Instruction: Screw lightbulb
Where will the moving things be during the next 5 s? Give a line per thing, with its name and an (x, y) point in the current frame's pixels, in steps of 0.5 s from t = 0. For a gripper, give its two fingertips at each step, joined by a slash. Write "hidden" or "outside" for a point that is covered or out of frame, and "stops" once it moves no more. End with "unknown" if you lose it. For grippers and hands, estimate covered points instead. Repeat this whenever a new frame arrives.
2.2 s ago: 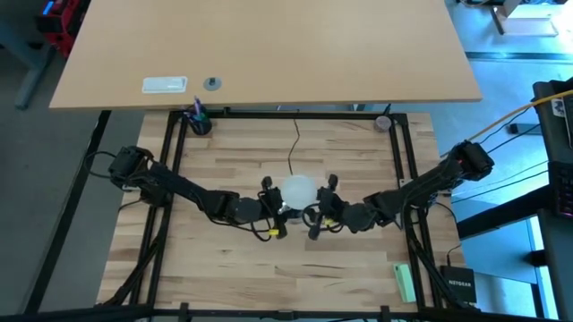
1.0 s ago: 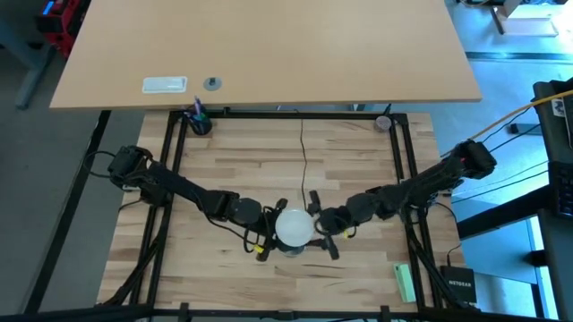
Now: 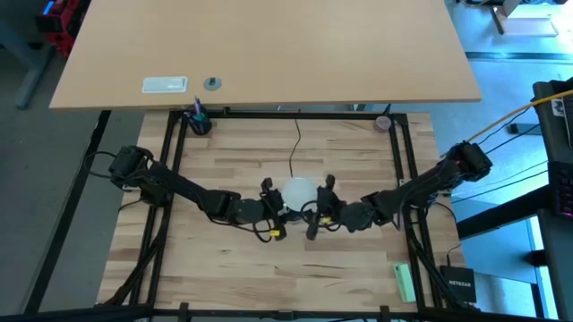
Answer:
white light bulb: (300, 195) (294, 206) (296, 214) (298, 215) (299, 197) (295, 207) (298, 213) (297, 203) (297, 193) (295, 198) (293, 215)
round corded bulb socket: (295, 212) (291, 219) (291, 227) (292, 229) (293, 214) (290, 225) (288, 235) (289, 225) (290, 215) (289, 219) (287, 233)
robot's left gripper: (298, 201)/(301, 211) (298, 210)/(299, 221) (299, 233)/(295, 244) (299, 216)/(299, 227) (295, 199)/(298, 210) (297, 221)/(296, 233) (295, 231)/(292, 241) (296, 230)/(293, 240) (296, 202)/(298, 213) (295, 204)/(297, 215) (296, 221)/(295, 233)
robot's right gripper: (291, 200)/(295, 191) (302, 221)/(304, 195) (293, 245)/(288, 221) (290, 222)/(290, 211) (288, 205)/(292, 194) (309, 222)/(309, 195) (291, 241)/(287, 215) (289, 232)/(287, 216) (288, 200)/(292, 191) (288, 209)/(291, 191) (297, 233)/(294, 208)

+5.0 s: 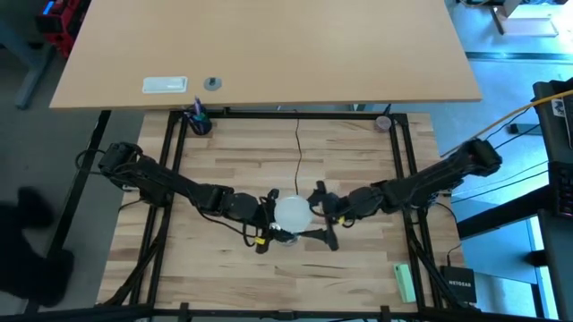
white light bulb: (293, 215) (293, 207) (293, 200) (294, 192) (288, 210) (295, 217) (294, 210) (296, 209) stops
round corded bulb socket: (287, 233) (289, 226) (290, 219) (291, 212) (288, 227) (292, 234) (290, 223) (292, 220) (293, 216) stops
robot's left gripper: (296, 221)/(295, 233) (295, 229)/(292, 240) (295, 214)/(295, 225) (293, 199)/(296, 209) (295, 224)/(293, 235) (299, 227)/(296, 239) (297, 210)/(298, 221) (295, 200)/(298, 210) (293, 202)/(296, 212) (294, 206)/(297, 217) (288, 209)/(290, 222)
robot's right gripper: (297, 233)/(294, 208) (290, 243)/(284, 222) (285, 218)/(285, 208) (286, 202)/(289, 192) (304, 239)/(298, 212) (288, 240)/(283, 222) (284, 209)/(285, 200) (283, 204)/(287, 193) (304, 234)/(306, 210) (311, 222)/(314, 203) (309, 222)/(312, 203)

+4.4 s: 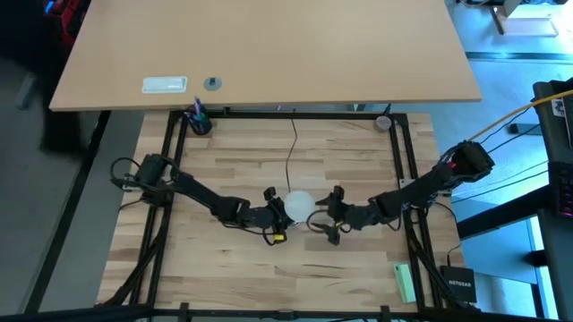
white light bulb: (299, 207) (297, 206) (294, 205) (295, 209) (296, 214) (297, 219) (294, 227) (302, 239) (298, 231) (295, 221) (292, 216)
round corded bulb socket: (295, 214) (293, 214) (291, 215) (291, 219) (292, 224) (292, 229) (288, 242) (289, 256) (287, 250) (288, 235) (287, 228)
robot's left gripper: (295, 207)/(297, 218) (292, 209)/(294, 221) (277, 209)/(278, 222) (276, 214)/(278, 227) (279, 212)/(281, 226) (289, 207)/(288, 224) (290, 228)/(286, 246) (292, 241)/(289, 255) (296, 233)/(291, 251) (297, 228)/(294, 242) (292, 196)/(296, 207)
robot's right gripper: (310, 224)/(313, 205) (311, 221)/(314, 202) (298, 221)/(302, 203) (287, 218)/(289, 202) (286, 218)/(287, 208) (286, 235)/(285, 223) (281, 242)/(280, 229) (283, 255)/(283, 242) (281, 249)/(281, 236) (277, 243)/(278, 231) (281, 203)/(287, 193)

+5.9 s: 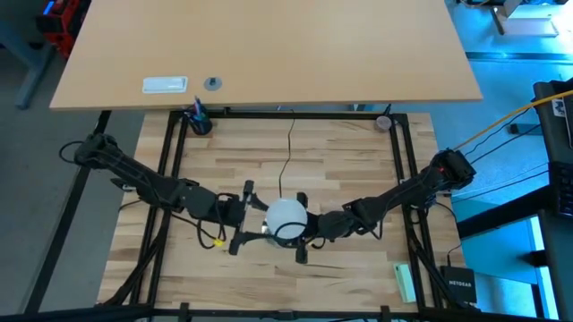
white light bulb: (286, 218) (282, 220) (281, 199) (281, 204) (281, 209) (278, 220) (278, 205) (279, 200) (281, 210) (280, 219) (278, 219)
round corded bulb socket: (280, 233) (279, 234) (283, 214) (281, 219) (278, 224) (274, 235) (278, 221) (278, 216) (270, 225) (267, 233) (271, 233)
robot's left gripper: (278, 213)/(274, 234) (286, 220)/(280, 238) (285, 201)/(286, 210) (286, 195)/(290, 209) (271, 199)/(272, 218) (281, 218)/(277, 237) (281, 211)/(280, 221) (280, 199)/(283, 211) (268, 207)/(266, 230) (275, 215)/(271, 237) (282, 221)/(278, 240)
robot's right gripper: (270, 233)/(271, 220) (270, 234)/(271, 222) (273, 208)/(278, 197) (275, 201)/(282, 191) (270, 223)/(272, 211) (265, 234)/(266, 221) (266, 220)/(269, 208) (270, 205)/(276, 194) (263, 221)/(266, 209) (260, 235)/(261, 222) (260, 237)/(261, 224)

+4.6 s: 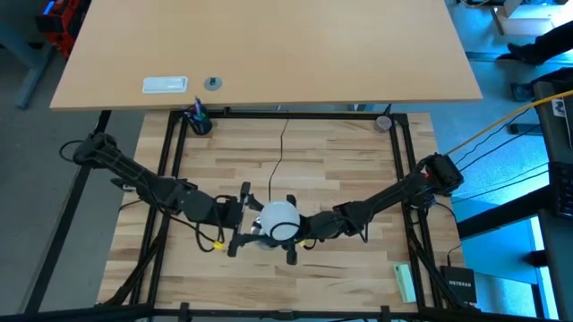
white light bulb: (279, 220) (278, 219) (276, 214) (274, 207) (269, 230) (269, 233) (269, 203) (275, 206) (270, 227) (269, 232) (271, 203)
round corded bulb socket: (267, 235) (272, 233) (275, 227) (277, 220) (270, 238) (269, 241) (275, 217) (278, 219) (272, 235) (271, 241) (276, 217)
robot's left gripper: (276, 213)/(272, 236) (282, 221)/(279, 236) (283, 196)/(286, 206) (271, 200)/(274, 224) (271, 219)/(265, 244) (276, 229)/(269, 245) (275, 203)/(276, 214) (276, 199)/(280, 219) (267, 213)/(263, 237) (276, 230)/(271, 247) (277, 202)/(279, 213)
robot's right gripper: (260, 237)/(261, 224) (260, 234)/(261, 221) (269, 202)/(276, 192) (265, 211)/(270, 199) (259, 242)/(259, 229) (259, 245)/(259, 231) (265, 209)/(271, 198) (265, 206)/(272, 195) (259, 234)/(261, 221) (259, 242)/(260, 228) (265, 207)/(272, 196)

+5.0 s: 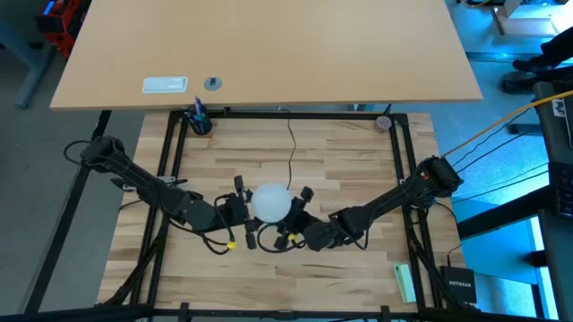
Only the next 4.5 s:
white light bulb: (271, 203) (274, 210) (273, 230) (269, 232) (270, 226) (272, 216) (272, 225) (267, 234) (267, 229) (272, 217)
round corded bulb socket: (276, 217) (276, 222) (272, 237) (270, 240) (272, 235) (273, 226) (271, 234) (268, 241) (270, 237) (273, 227)
robot's left gripper: (277, 202)/(279, 213) (276, 201)/(280, 222) (267, 221)/(263, 243) (276, 231)/(270, 250) (275, 210)/(276, 221) (275, 206)/(277, 226) (263, 220)/(258, 245) (278, 229)/(271, 253) (278, 211)/(279, 222) (277, 203)/(280, 224)
robot's right gripper: (265, 207)/(272, 196) (264, 211)/(269, 200) (260, 241)/(261, 228) (260, 243)/(261, 230) (262, 218)/(267, 206) (263, 214)/(268, 203) (259, 239)/(259, 225) (258, 245)/(259, 232) (262, 217)/(267, 205) (264, 212)/(270, 200)

